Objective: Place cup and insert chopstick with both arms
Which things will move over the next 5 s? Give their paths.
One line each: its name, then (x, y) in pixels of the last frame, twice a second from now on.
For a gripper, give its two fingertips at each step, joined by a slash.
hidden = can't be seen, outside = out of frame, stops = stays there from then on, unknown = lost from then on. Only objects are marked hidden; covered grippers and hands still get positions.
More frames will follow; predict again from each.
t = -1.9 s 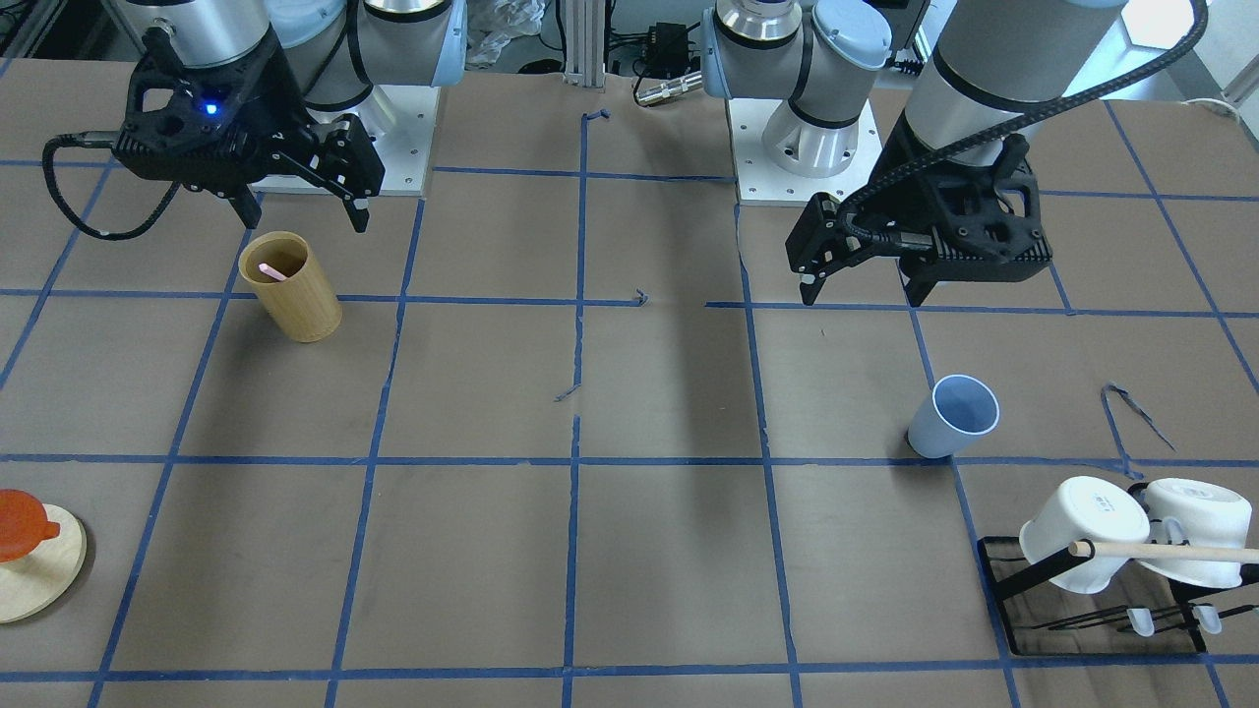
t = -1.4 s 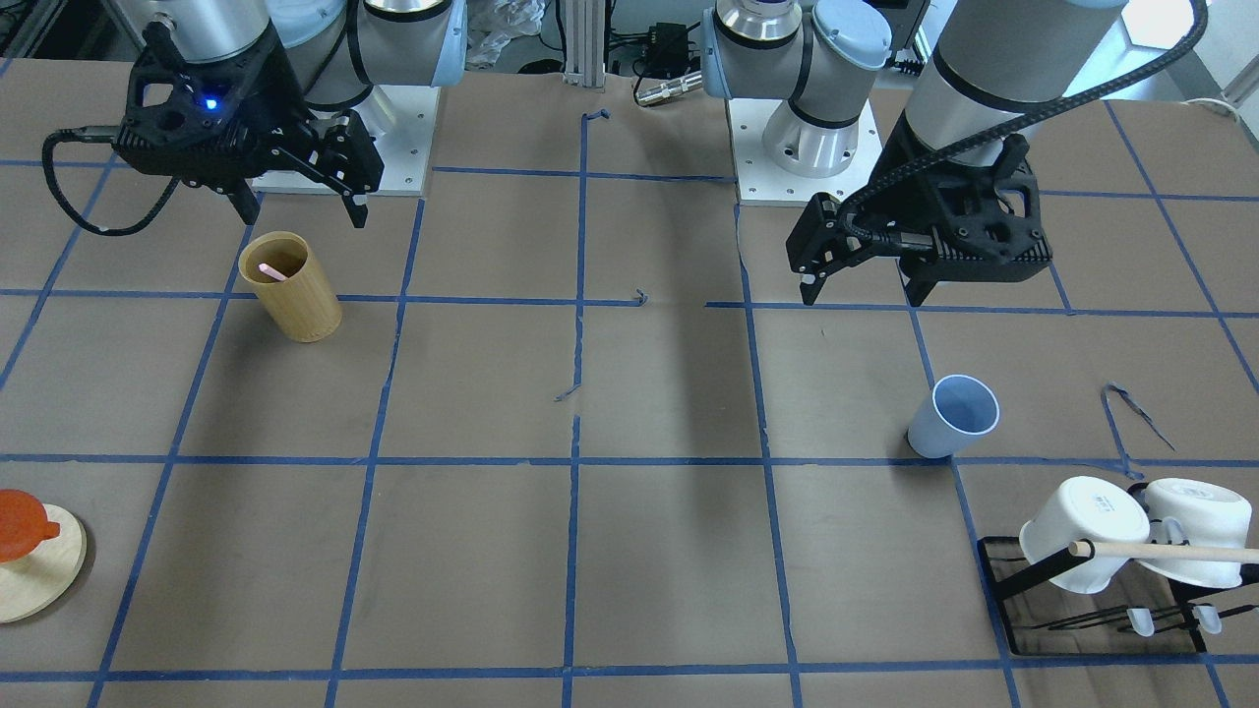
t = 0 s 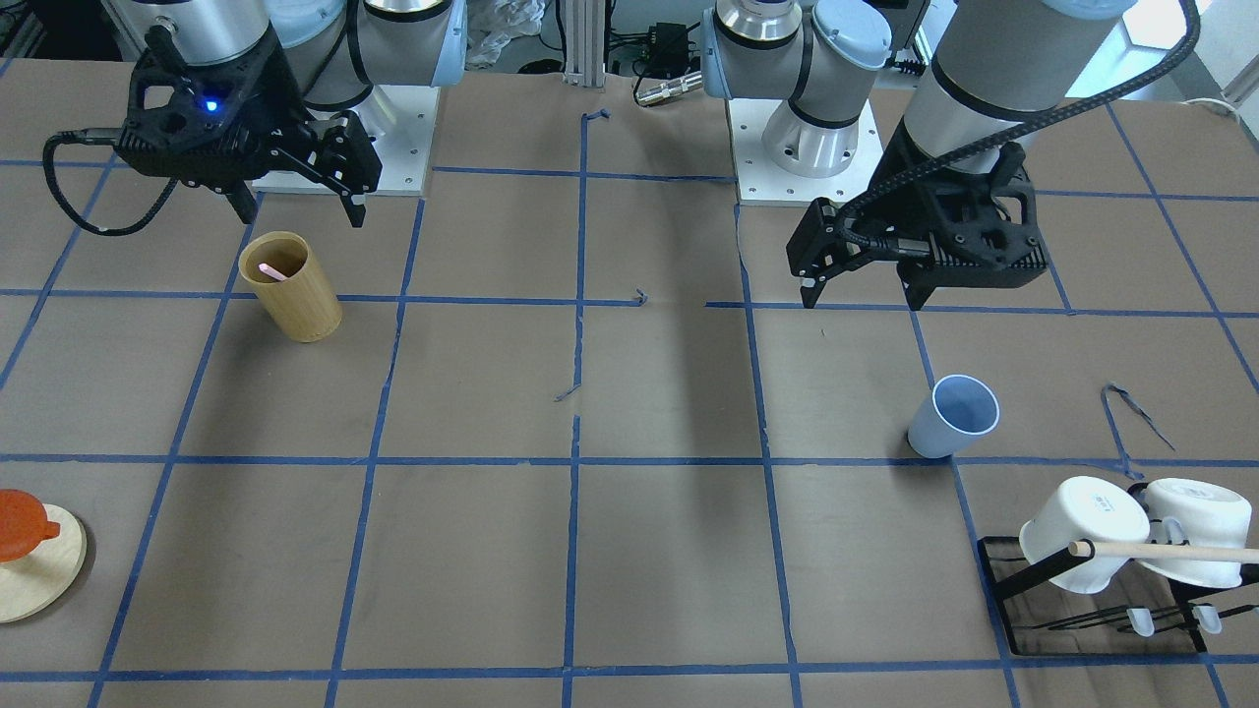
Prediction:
light blue cup: (952, 417) (952, 417) (952, 417) (952, 417) (952, 417) (944, 435) (919, 489) (792, 505) (663, 521) (564, 534) (560, 537)
robot's left gripper: (907, 303)/(811, 302) (963, 334)/(873, 335) (965, 416)/(884, 418) (980, 431)/(905, 434) (953, 416)/(888, 420) (927, 438)/(920, 438) (907, 480)/(903, 481) (732, 514)/(728, 516) (584, 538)/(580, 540) (550, 534)/(544, 538) (580, 531)/(544, 553)
robot's right gripper: (352, 222)/(253, 219) (352, 222)/(253, 219) (330, 231)/(229, 224) (310, 252)/(210, 250) (309, 267)/(211, 274) (301, 267)/(206, 284) (281, 271)/(186, 294) (268, 274)/(178, 299) (296, 260)/(217, 283) (286, 267)/(248, 279) (279, 272)/(260, 278)

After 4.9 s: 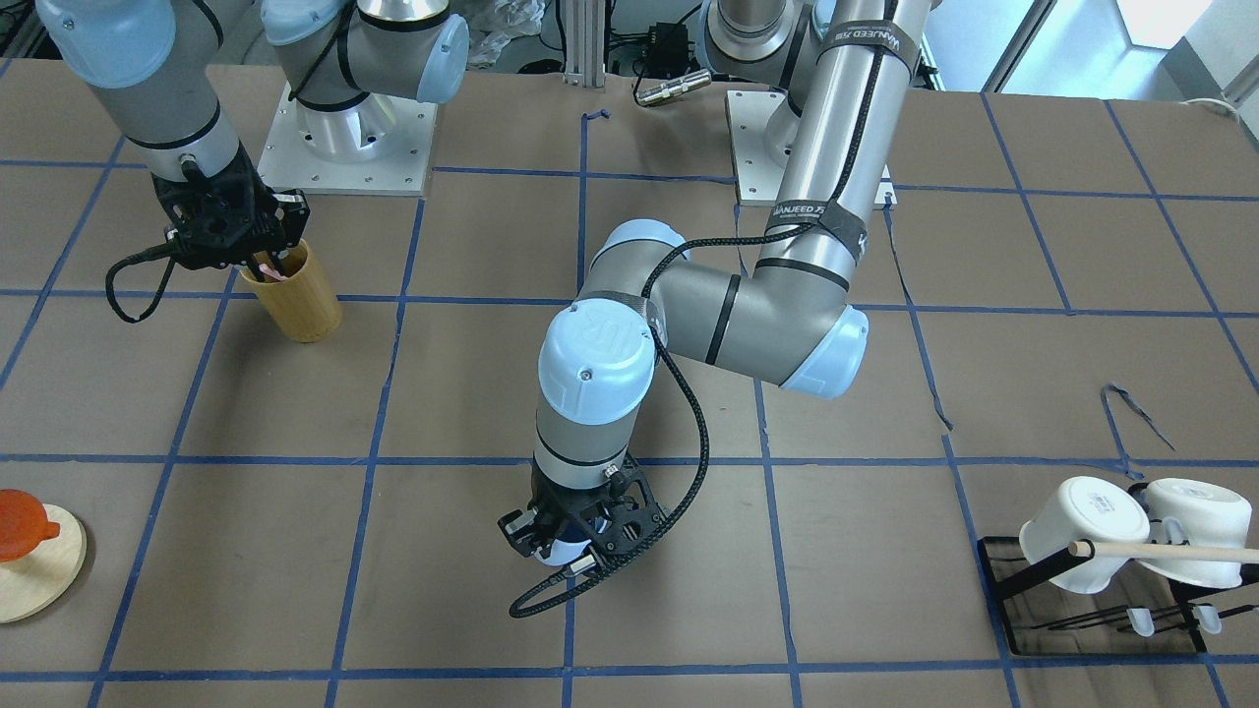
pink chopstick: (289, 289) (285, 281) (281, 273) (266, 266) (222, 258) (239, 284) (373, 371) (470, 432) (521, 459) (551, 486) (562, 514)
robot's left gripper: (575, 533)/(547, 550) (594, 530)/(520, 571) (663, 548)/(570, 571) (763, 479)/(659, 482) (834, 340)/(735, 343) (881, 307)/(787, 304) (917, 320)/(821, 319) stops
robot's right gripper: (278, 271)/(259, 277) (277, 274)/(265, 278) (264, 268)/(256, 271) (241, 241)/(232, 243) (181, 215)/(171, 218) (174, 279)/(163, 283) (372, 369)/(360, 373) (541, 416)/(531, 421) (553, 437)/(544, 442) (552, 445)/(543, 449) (574, 444)/(522, 467)

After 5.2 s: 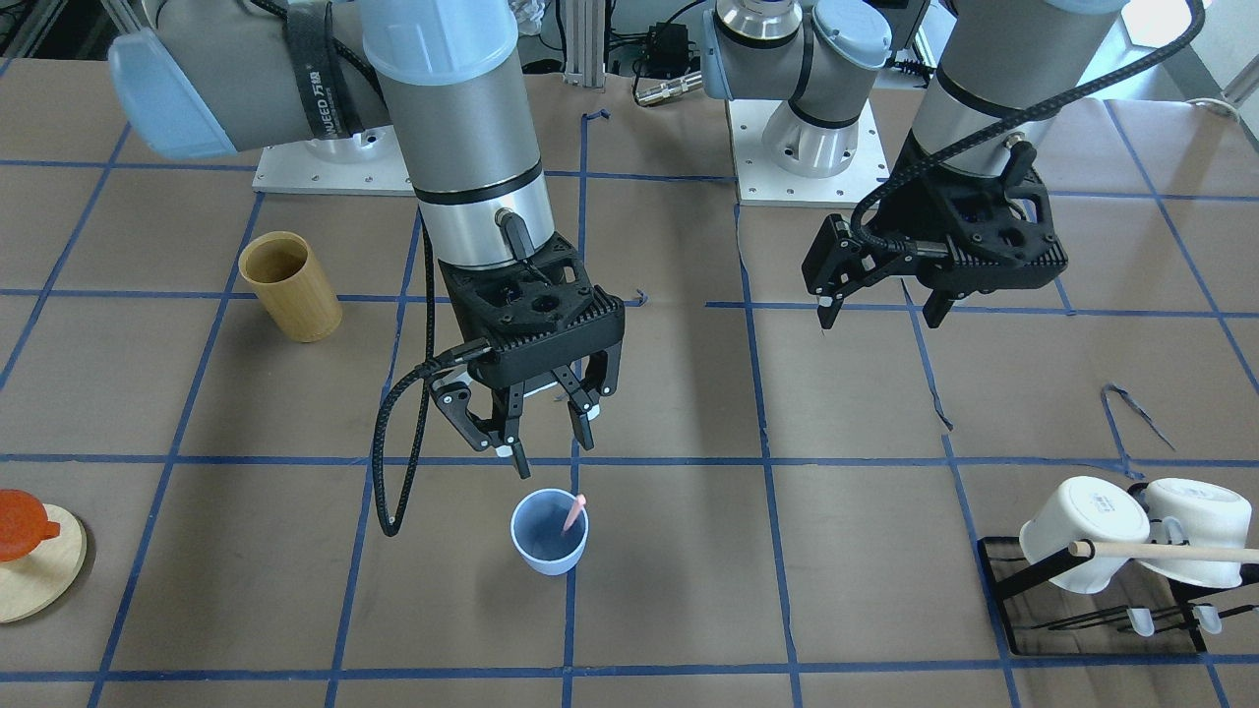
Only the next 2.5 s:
pink chopstick: (567, 525) (577, 541) stops
robot's right gripper: (577, 425)/(497, 458) (462, 327)/(350, 349) (355, 257)/(249, 264) (344, 234)/(243, 237) stops

